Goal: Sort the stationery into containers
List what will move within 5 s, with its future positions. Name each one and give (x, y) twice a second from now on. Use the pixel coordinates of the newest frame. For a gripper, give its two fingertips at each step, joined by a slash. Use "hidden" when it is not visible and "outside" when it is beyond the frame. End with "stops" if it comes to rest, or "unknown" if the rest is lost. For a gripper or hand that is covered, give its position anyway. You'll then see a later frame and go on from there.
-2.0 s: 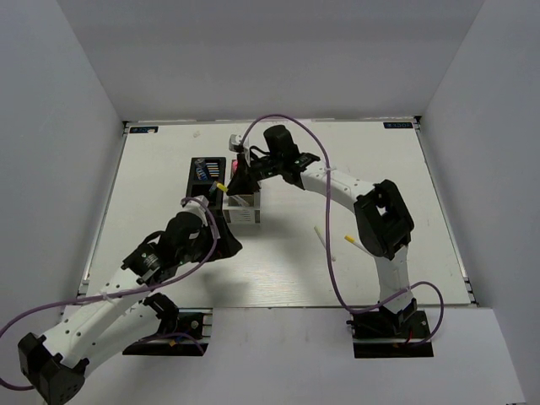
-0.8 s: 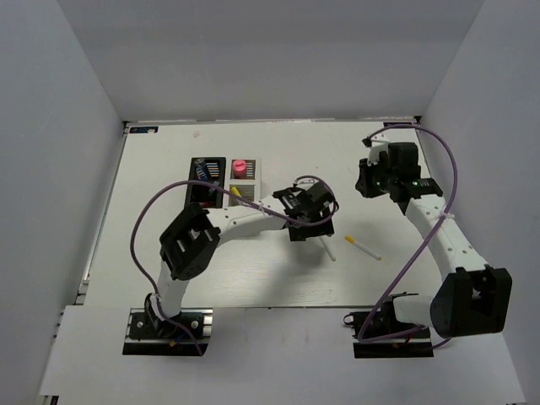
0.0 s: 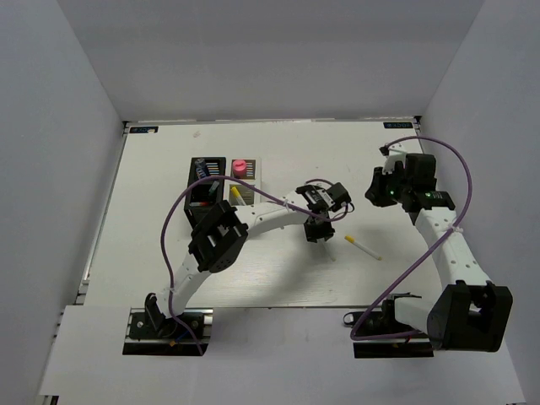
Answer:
white marker with pale cap: (325, 244) (325, 244) (322, 245) (319, 246) (315, 246) (314, 245) (313, 244) (313, 243) (309, 240) (301, 210) hidden
robot's left gripper: (317, 240)/(325, 239) (316, 241)/(326, 240) (319, 244)/(324, 243) (309, 250)/(322, 249) (309, 248)/(319, 249) (307, 245)/(315, 246) (306, 243)/(313, 245) (310, 243)/(313, 244) (310, 242)/(313, 242) (299, 217)/(302, 217) (265, 172)/(269, 171)
robot's right gripper: (367, 194)/(369, 194) (371, 199)/(373, 199) (371, 201)/(373, 201) (370, 202)/(372, 201) (369, 201)/(371, 201) (369, 201)/(371, 201) (369, 201)/(371, 201) (369, 201)/(371, 201) (364, 202)/(374, 201) (364, 204)/(369, 204) (361, 208)/(362, 208)

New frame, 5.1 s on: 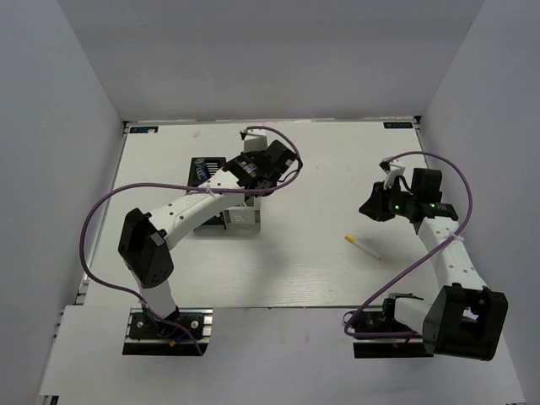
white marker with orange-yellow cap: (363, 247) (363, 247) (363, 247) (363, 247) (363, 247) (363, 247) (362, 243) (333, 215) (261, 168) (232, 181) (240, 197)
robot's left gripper: (253, 177)/(256, 176) (236, 184)/(239, 183) (232, 190)/(245, 186) (225, 185)/(254, 177) (206, 230)/(235, 224) (207, 243)/(234, 236) (200, 255)/(226, 246) (199, 260)/(226, 251) stops
robot's right gripper: (360, 209)/(362, 208) (359, 210)/(362, 209) (358, 213)/(362, 212) (354, 223)/(365, 218) (357, 241)/(367, 232) (356, 249)/(363, 241) (357, 242)/(358, 240) (330, 205)/(331, 203) (248, 162)/(248, 161) (226, 179)/(226, 177) (231, 193)/(232, 183)

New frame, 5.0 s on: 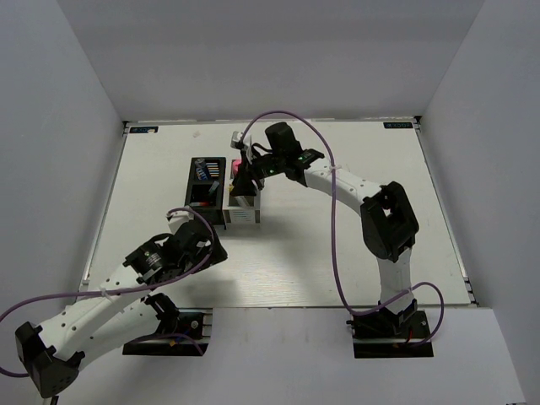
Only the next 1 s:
robot's left gripper: (199, 263)/(225, 253) (206, 254)/(231, 245) (216, 240)/(242, 236)
robot's right gripper: (230, 193)/(232, 183) (258, 163)/(272, 144) (317, 201)/(339, 186)

